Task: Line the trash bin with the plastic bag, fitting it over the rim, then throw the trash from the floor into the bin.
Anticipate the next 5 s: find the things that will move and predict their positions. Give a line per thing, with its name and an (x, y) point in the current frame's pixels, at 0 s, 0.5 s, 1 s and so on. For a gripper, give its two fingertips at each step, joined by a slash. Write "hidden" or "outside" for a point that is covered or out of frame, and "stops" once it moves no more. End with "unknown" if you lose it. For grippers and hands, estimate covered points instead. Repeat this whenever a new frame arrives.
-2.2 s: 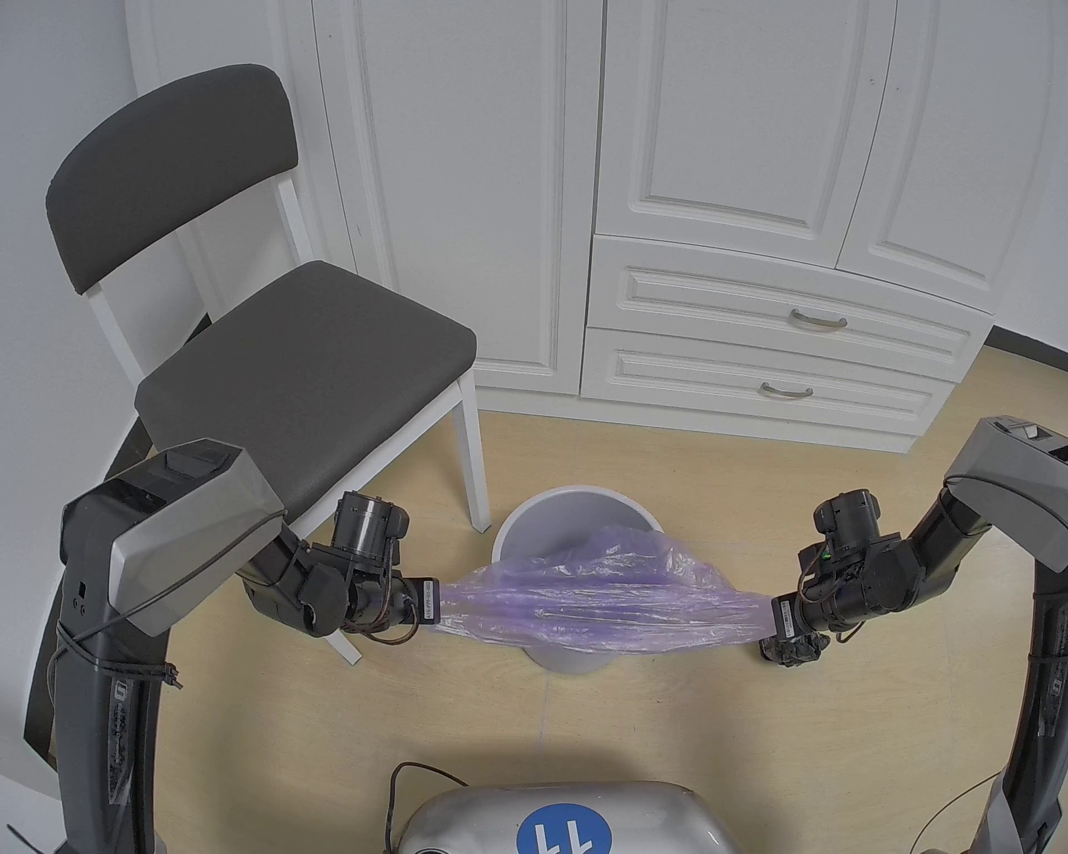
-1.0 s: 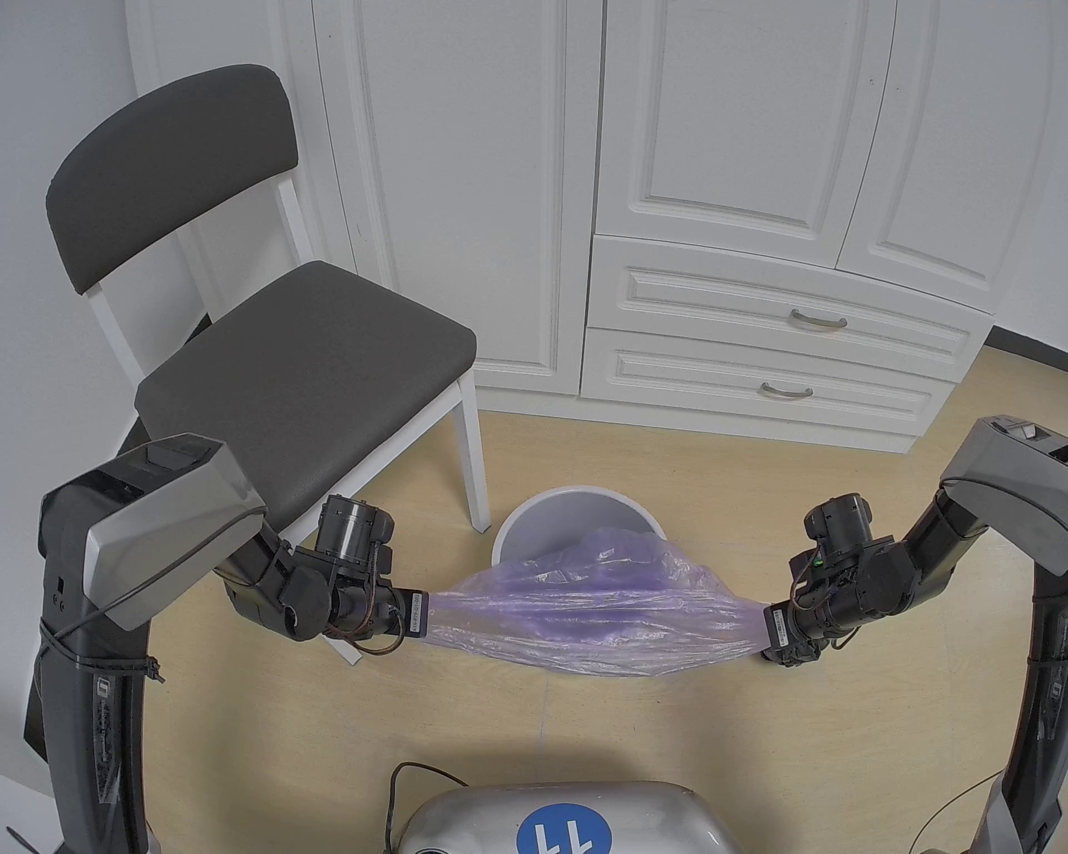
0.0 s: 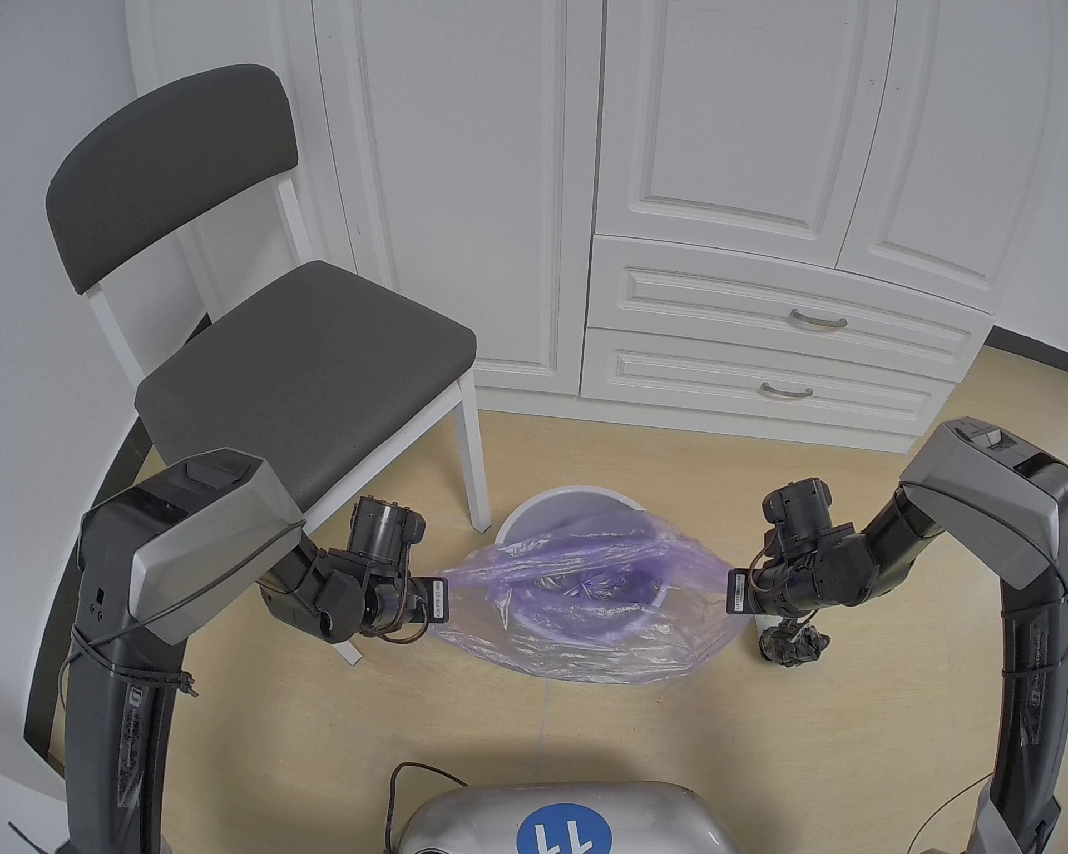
purple plastic bag: (587, 602) (585, 596) (582, 593) (591, 588) (599, 587) (605, 588) (612, 582) (622, 565) (624, 567) (619, 574) (613, 579)
robot's left gripper: (424, 595)/(427, 596) (451, 580)/(455, 580) (441, 600)/(445, 601) (467, 572)/(471, 571) (469, 577)/(473, 577) (466, 577)/(470, 577) (453, 586)/(457, 585) (445, 590)/(449, 590) (448, 584)/(452, 583) (452, 576)/(457, 575) (448, 592)/(452, 592)
robot's right gripper: (738, 600)/(742, 600) (713, 575)/(717, 576) (681, 589)/(684, 589) (701, 577)/(705, 578) (690, 567)/(757, 566) (717, 563)/(784, 548) (762, 534)/(820, 528) (801, 507)/(853, 507) (789, 504)/(841, 503) (750, 520)/(809, 513) (685, 569)/(755, 548)

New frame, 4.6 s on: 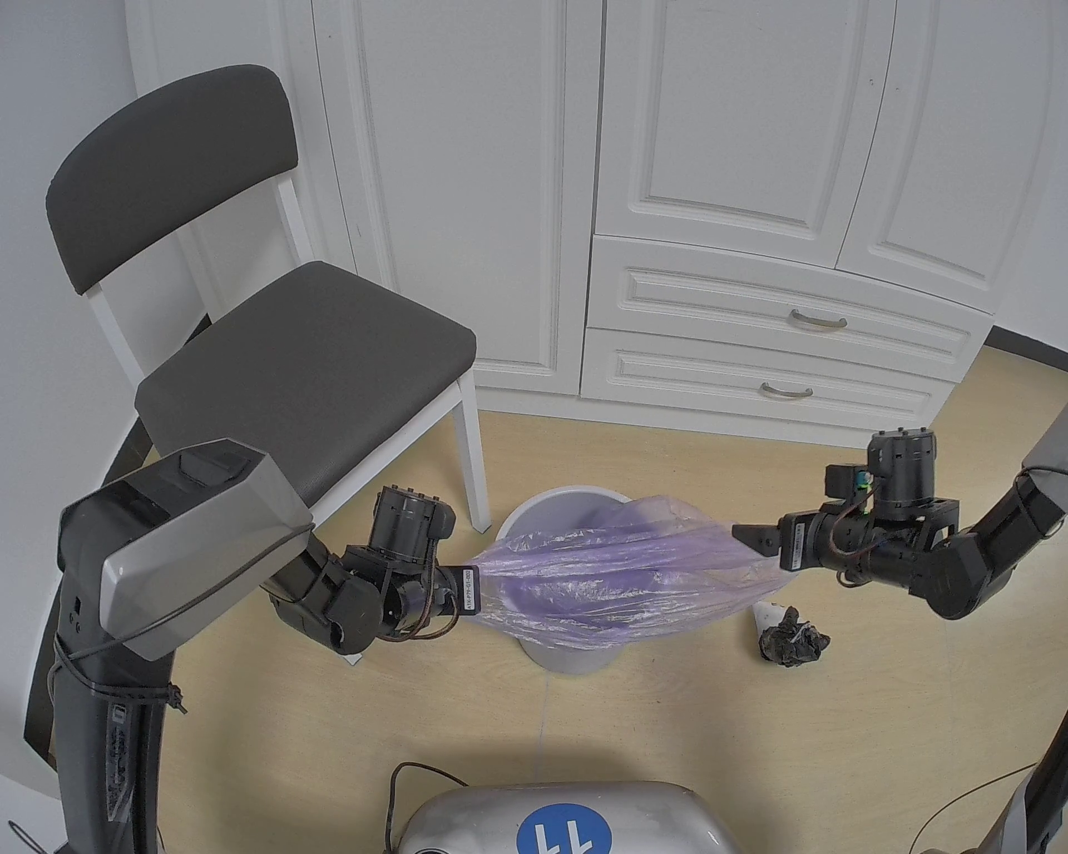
robot's left gripper: (452, 581)/(456, 581) (449, 590)/(453, 590) (444, 610)/(448, 610) (446, 602)/(450, 602) (409, 596)/(481, 599) (409, 595)/(481, 598) (407, 593)/(480, 597) (407, 591)/(480, 595) (409, 590)/(481, 595) (410, 591)/(482, 595) (416, 581)/(489, 584)
robot's right gripper: (736, 532)/(800, 522) (678, 584)/(748, 561) (653, 611)/(724, 585) (630, 611)/(699, 564) (590, 613)/(648, 551) (593, 617)/(648, 559) (588, 627)/(643, 569) (596, 582)/(622, 556) (610, 533)/(613, 530) (605, 483)/(608, 480) (607, 433)/(610, 431)

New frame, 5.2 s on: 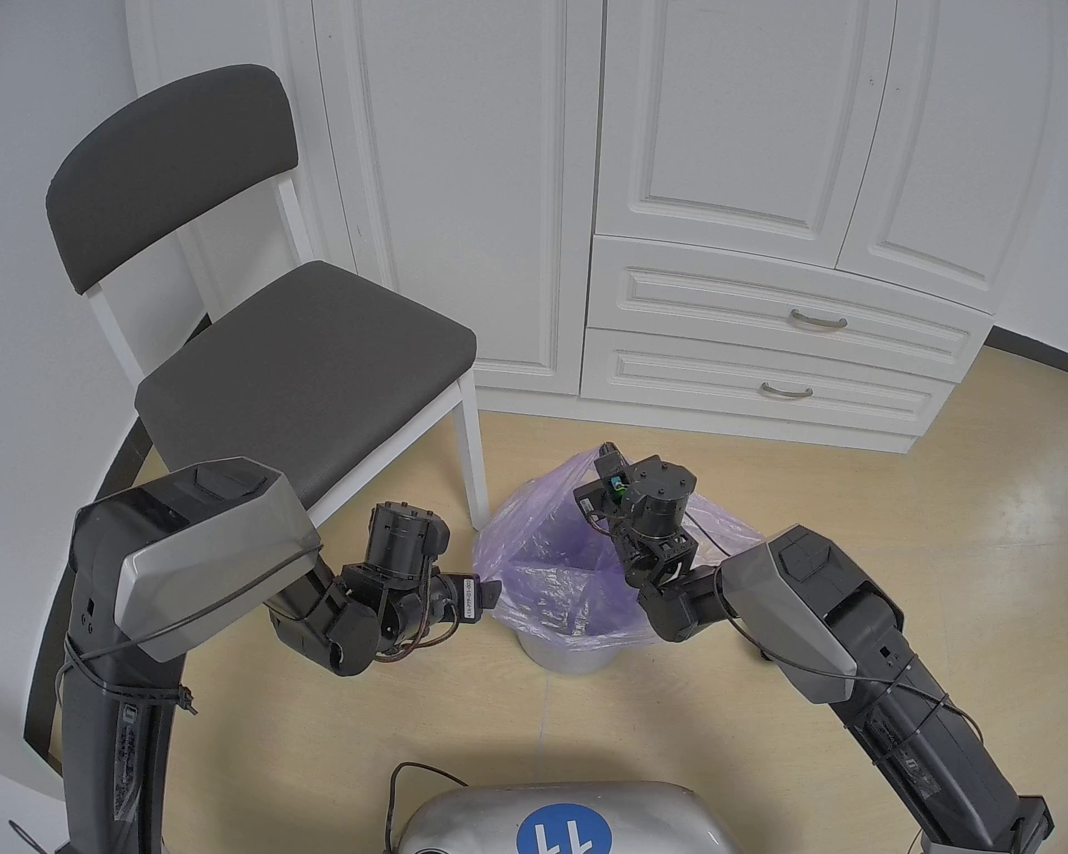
robot's left gripper: (422, 579)/(496, 583) (439, 576)/(515, 581) (436, 537)/(512, 533) (421, 509)/(494, 496) (416, 501)/(485, 481) (419, 506)/(486, 484) stops
robot's right gripper: (607, 448)/(610, 446) (551, 409)/(627, 386) (533, 442)/(609, 411) (639, 518)/(708, 481) (670, 510)/(735, 484) (661, 453)/(726, 445) (659, 447)/(721, 453) (648, 487)/(716, 479) (646, 534)/(713, 514) (653, 486)/(719, 479) (637, 514)/(704, 502)

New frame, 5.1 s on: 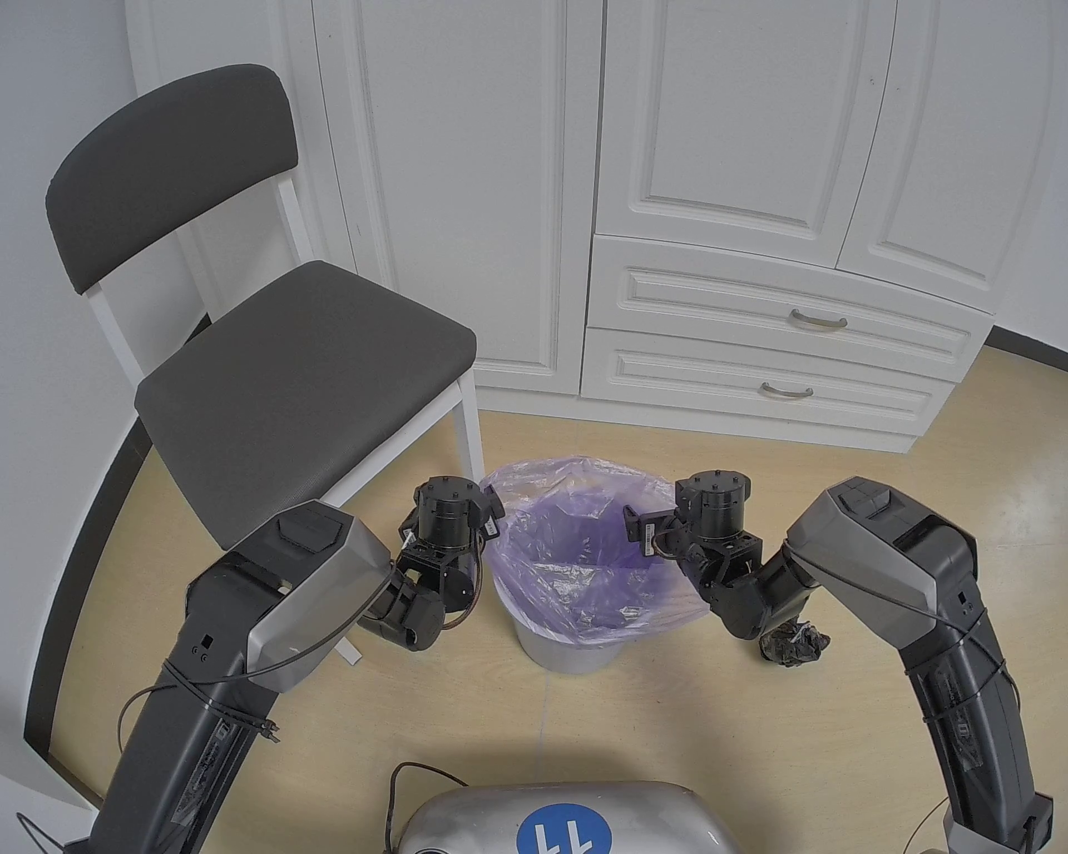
purple plastic bag: (596, 550) (592, 549) (590, 554) (585, 566) (578, 582) (574, 594) (582, 596) (592, 597) (593, 600) (590, 610) (582, 617)
white round trash bin: (577, 577) (577, 577) (577, 577) (570, 584) (558, 596) (551, 606) (560, 607) (570, 606) (576, 608) stops
robot's left gripper: (420, 510)/(486, 487) (420, 509)/(486, 487) (417, 503)/(482, 479) (411, 530)/(475, 509) (407, 535)/(471, 516) (383, 553)/(449, 537) (379, 582)/(447, 574) (416, 564)/(486, 555) (398, 598)/(469, 592) (392, 591)/(465, 585) (385, 612)/(459, 618)
robot's right gripper: (634, 508)/(700, 498) (624, 477)/(688, 477) (631, 490)/(690, 497) (629, 489)/(689, 496) (607, 511)/(670, 514) (628, 463)/(691, 471) (631, 463)/(697, 467) (625, 488)/(693, 484) (607, 570)/(675, 547) (615, 644)/(678, 605) (595, 702)/(654, 652)

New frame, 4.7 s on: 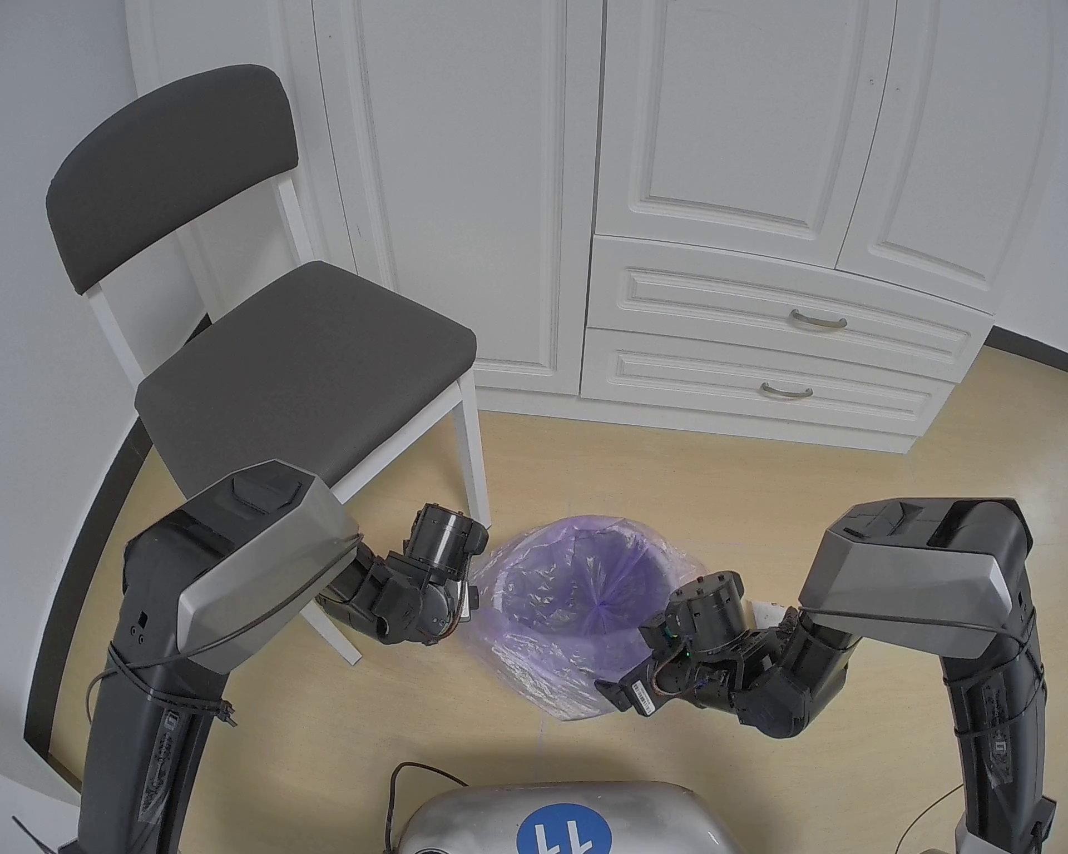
purple plastic bag: (589, 615) (577, 619) (571, 595) (564, 569) (567, 560) (579, 558) (594, 559) stops
white round trash bin: (582, 614) (582, 610) (576, 592) (567, 573) (572, 562) (588, 556) (608, 554) stops
robot's left gripper: (388, 595)/(461, 593) (383, 614)/(457, 622) (384, 604)/(458, 610) (388, 604)/(461, 608) (406, 608)/(480, 613) (410, 607)/(484, 610) (416, 600)/(490, 601) (419, 619)/(495, 628) (420, 614)/(499, 626) (420, 608)/(498, 620) (420, 605)/(498, 617)
robot's right gripper: (604, 680)/(664, 633) (606, 697)/(665, 649) (624, 647)/(683, 608) (622, 605)/(683, 574) (648, 585)/(706, 559) (672, 543)/(728, 523) (711, 543)/(767, 524) (672, 506)/(737, 471) (635, 538)/(691, 488) (642, 551)/(690, 498) (681, 568)/(728, 512)

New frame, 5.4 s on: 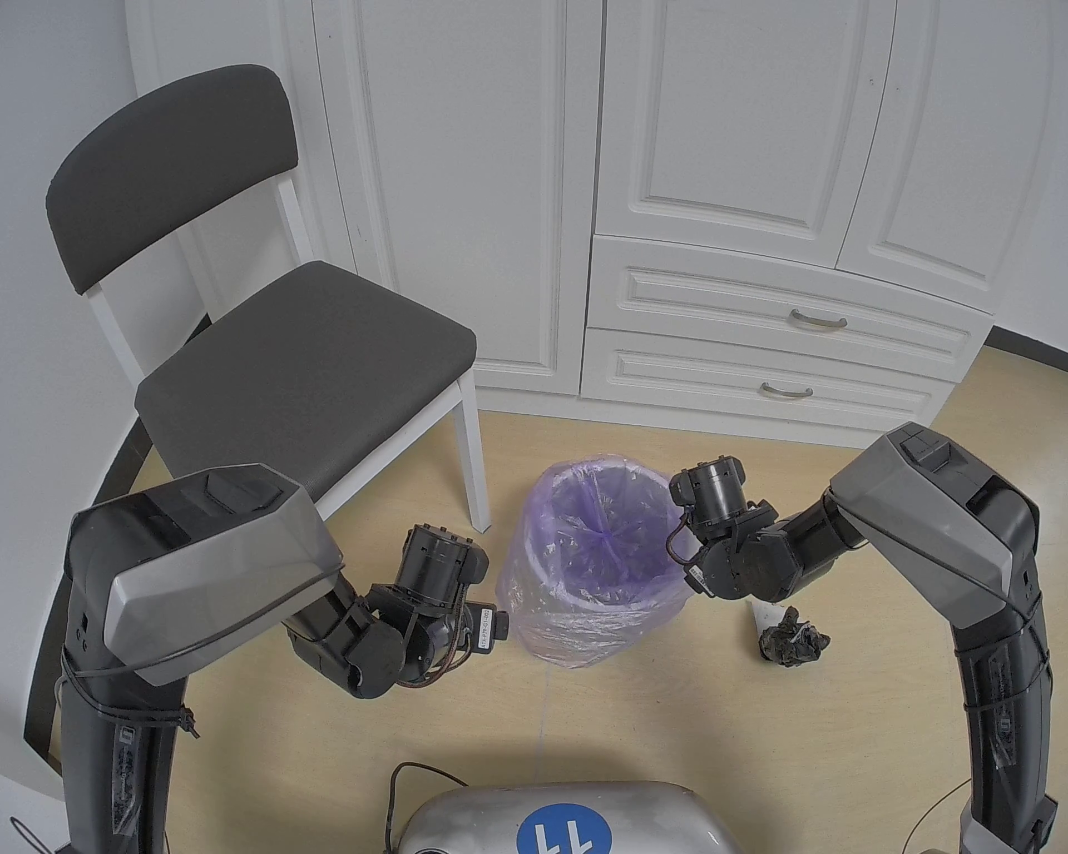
robot's left gripper: (421, 602)/(500, 613) (431, 581)/(511, 589) (461, 513)/(543, 521) (477, 520)/(551, 536) (493, 524)/(565, 536) (475, 523)/(545, 540) (446, 524)/(519, 538) (428, 537)/(502, 542) (434, 548)/(504, 542) (440, 558)/(507, 550) (443, 555)/(510, 546)
robot's right gripper: (704, 566)/(756, 514) (723, 573)/(780, 528) (721, 603)/(778, 562) (703, 624)/(759, 579) (701, 619)/(758, 575) (701, 622)/(758, 577) (702, 623)/(759, 578) (702, 624)/(759, 579) (703, 628)/(759, 583) (707, 619)/(760, 575) (723, 572)/(781, 535)

